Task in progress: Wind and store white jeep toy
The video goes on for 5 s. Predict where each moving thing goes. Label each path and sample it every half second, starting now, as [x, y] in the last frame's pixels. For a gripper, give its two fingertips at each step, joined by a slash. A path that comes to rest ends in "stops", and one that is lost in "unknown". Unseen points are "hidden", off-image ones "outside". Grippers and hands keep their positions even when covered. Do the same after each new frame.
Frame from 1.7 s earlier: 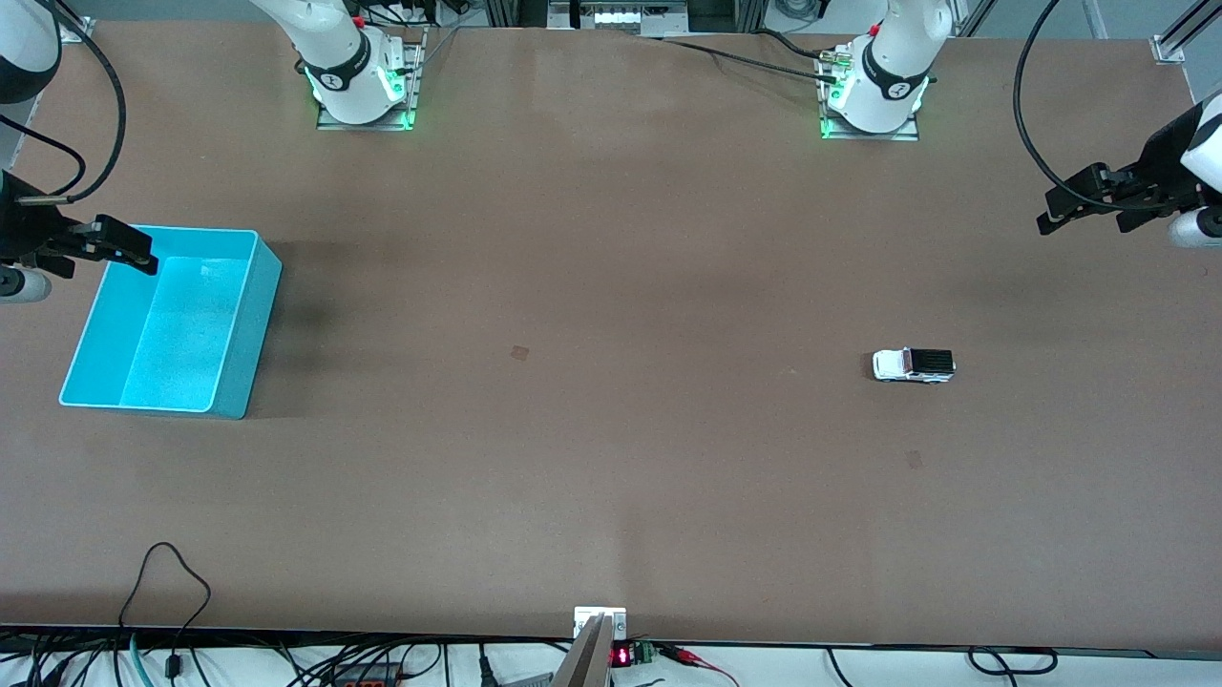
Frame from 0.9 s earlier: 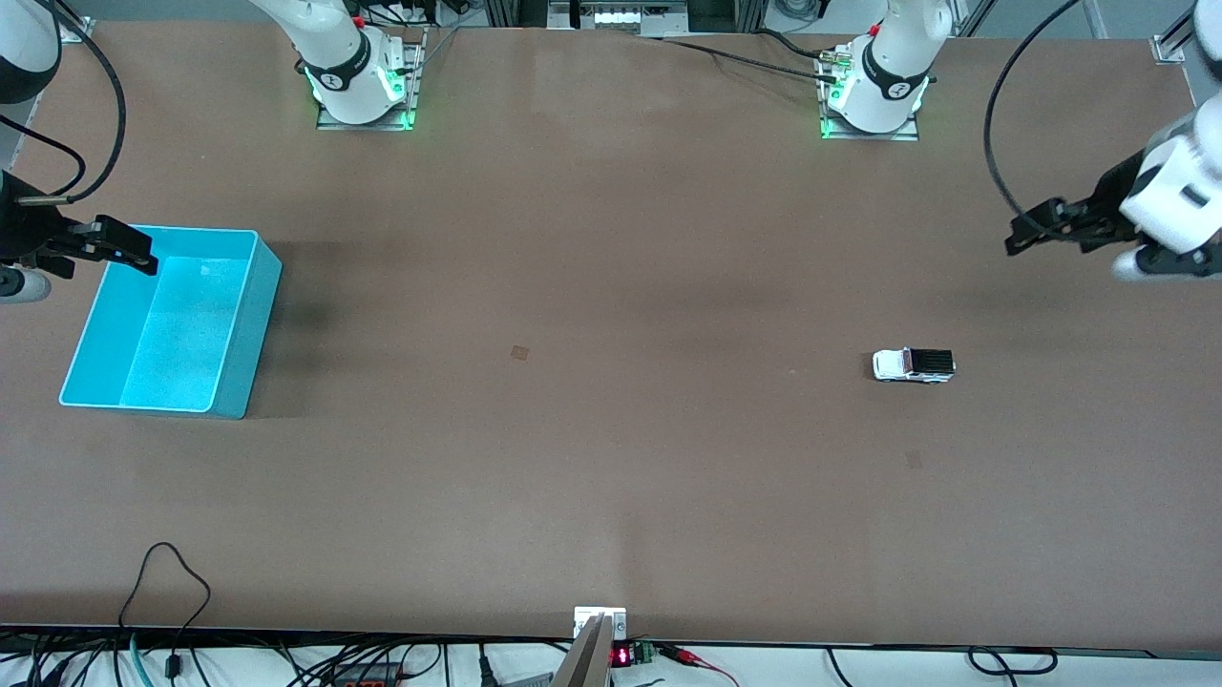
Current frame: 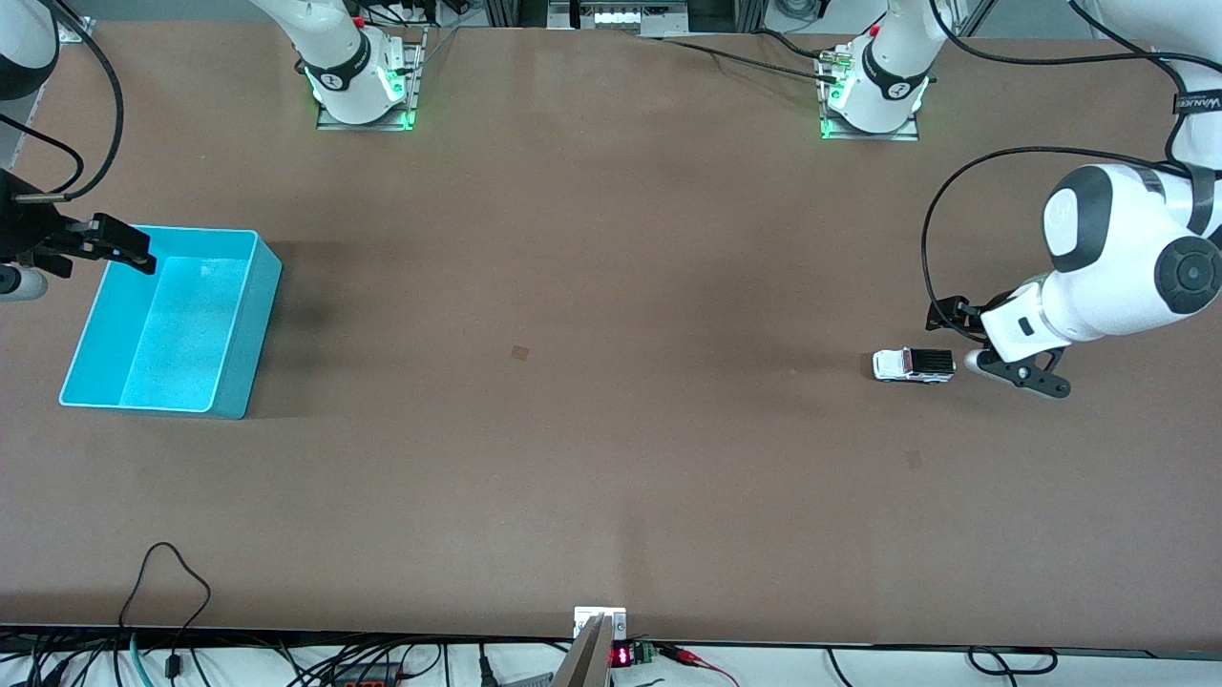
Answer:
robot's left gripper: [931, 324]/[982, 345] [943, 328]/[978, 371] [946, 344]/[959, 396] [925, 339]/[930, 389] [926, 338]/[929, 386] [926, 333]/[928, 380] [927, 341]/[929, 383] [926, 347]/[927, 381] stops
robot's right gripper: [72, 270]/[149, 267] [70, 269]/[146, 267] [69, 269]/[146, 266] [39, 224]/[119, 222] [37, 221]/[118, 219] [38, 222]/[118, 220] [38, 222]/[119, 220] [41, 220]/[121, 218] [44, 222]/[124, 220] [55, 227]/[134, 224] [116, 278]/[189, 272]

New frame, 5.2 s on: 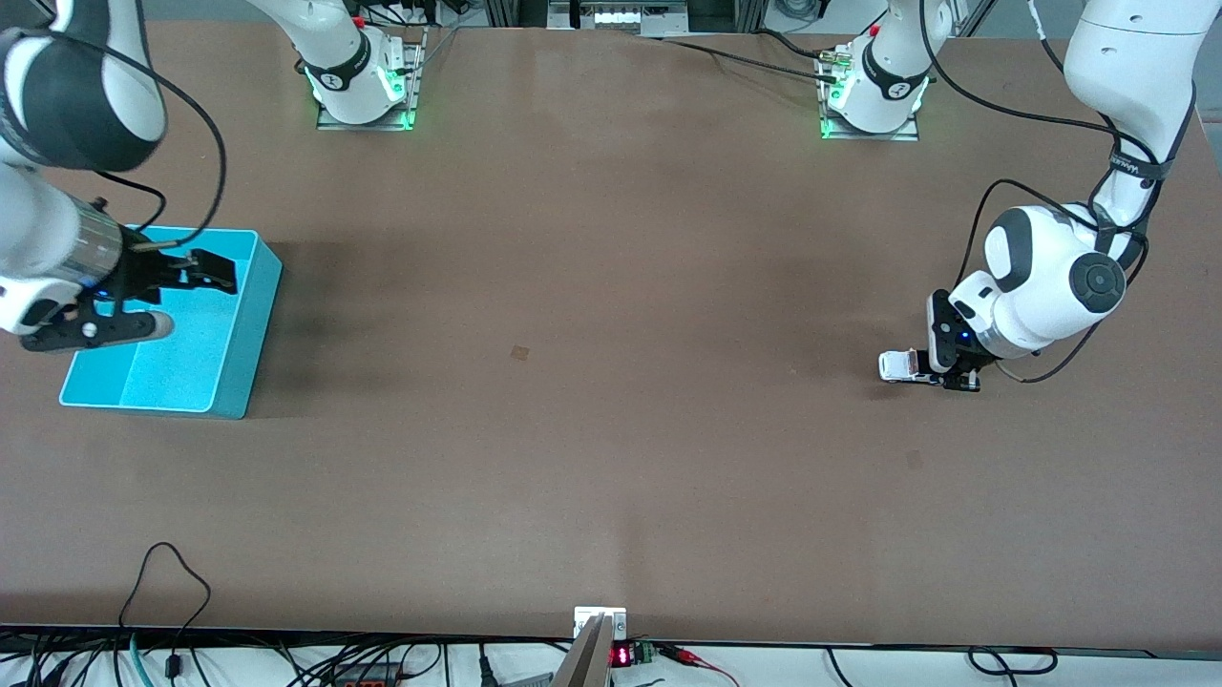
white toy jeep with black roof: [920, 366] [926, 366] [934, 365] [948, 365] [967, 365] [983, 365] [1002, 365] [1009, 365] [1006, 365] [958, 363] [872, 364]
robot's left gripper: [932, 354]/[934, 378] [938, 353]/[942, 377] [942, 352]/[946, 377] [956, 352]/[959, 376] [979, 352]/[983, 376] [996, 352]/[1000, 376] [1017, 352]/[1022, 376] [1031, 352]/[1036, 376] [1011, 335]/[1014, 381] [1033, 332]/[1035, 383] [1030, 335]/[1031, 387]
robot's right gripper: [159, 296]/[229, 286] [199, 308]/[264, 297] [208, 315]/[272, 304] [214, 318]/[277, 307] [227, 307]/[288, 290] [232, 305]/[291, 280] stops

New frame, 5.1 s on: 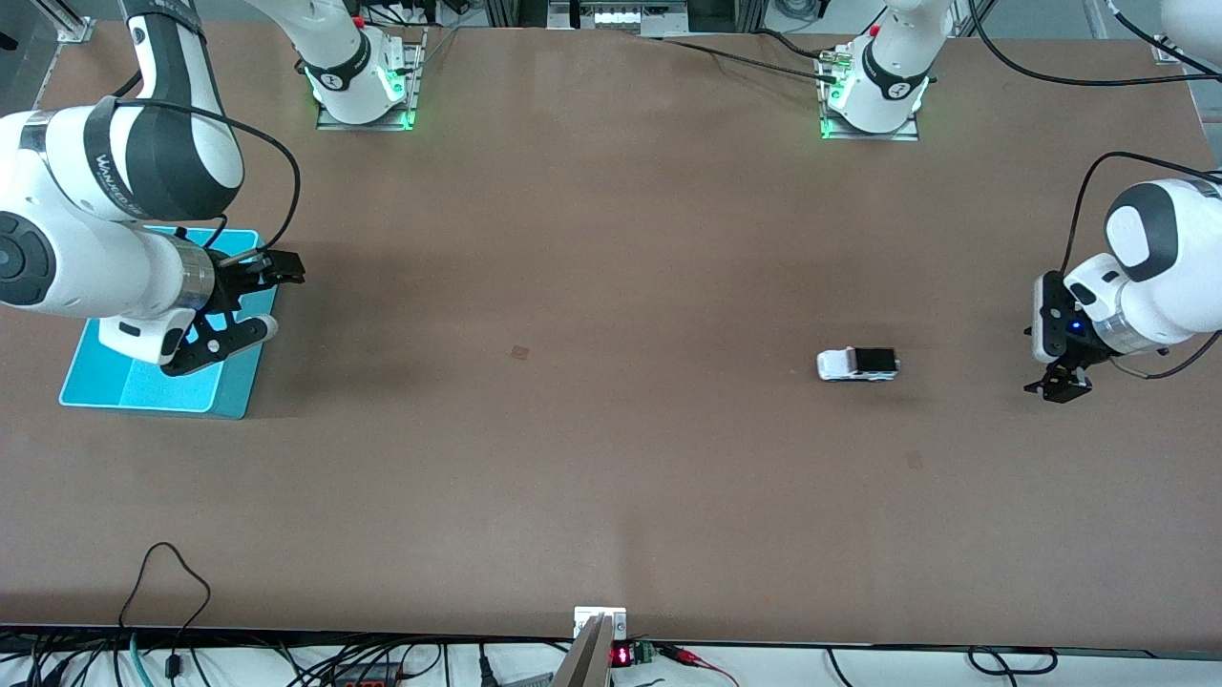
white toy jeep with black roof: [859, 365] [745, 365] [622, 366] [506, 366] [410, 366] [357, 366] stops
robot's left gripper: [1028, 336]/[1028, 387] [995, 341]/[993, 392] [952, 342]/[957, 395] [950, 353]/[977, 406] [959, 370]/[1008, 411] [989, 366]/[1051, 390] [1035, 342]/[1104, 346] [1056, 287]/[1128, 286] [1063, 274]/[1137, 272] [1054, 262]/[1126, 261] [1058, 247]/[1131, 246]
robot's right gripper: [237, 301]/[295, 276] [237, 301]/[295, 276] [237, 301]/[295, 276] [237, 301]/[295, 276] [236, 301]/[293, 276] [249, 305]/[298, 277] [291, 327]/[324, 281] [318, 369]/[333, 319] [340, 380]/[349, 332] [349, 383]/[357, 339] [352, 377]/[356, 352]

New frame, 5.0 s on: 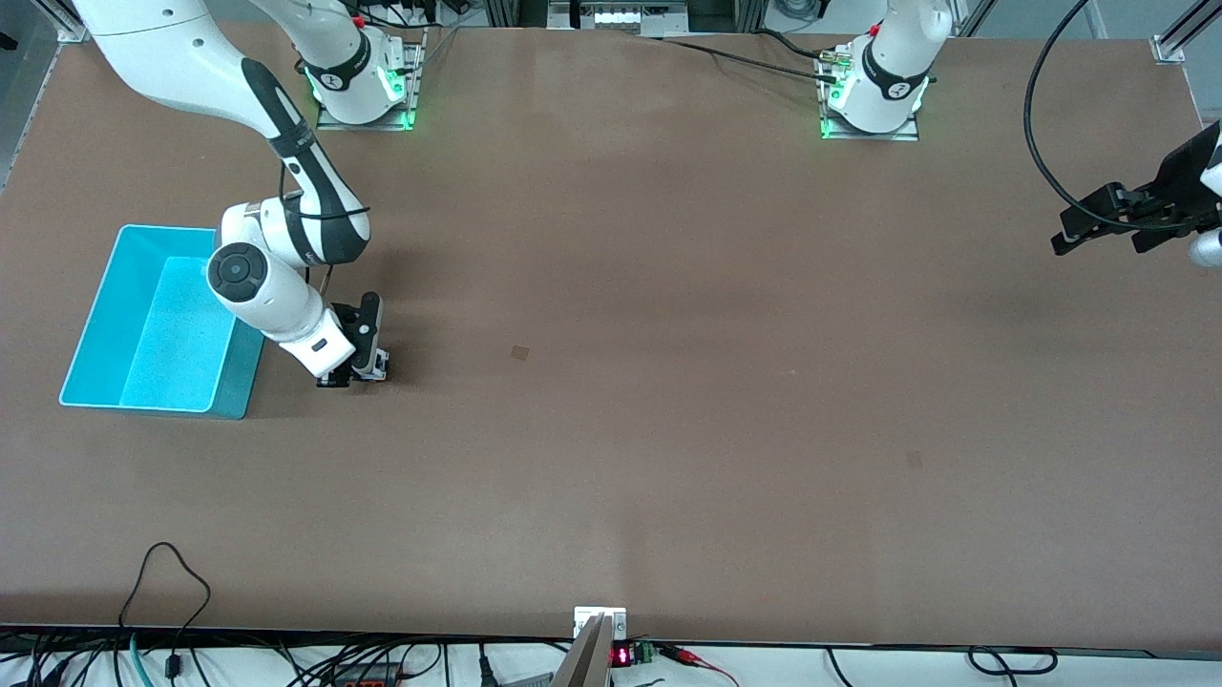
white toy jeep with black roof: [351, 366] [275, 343] [206, 321] [177, 314] [175, 310] [196, 306] stops
robot's right gripper: [352, 377]/[356, 352] [288, 368]/[309, 345] [180, 328]/[210, 315] [138, 312]/[169, 306] [163, 316]/[191, 313] [182, 311]/[208, 311] [180, 309]/[211, 311] [164, 312]/[214, 313] [92, 316]/[153, 313] [67, 283]/[139, 271] [59, 244]/[135, 227]

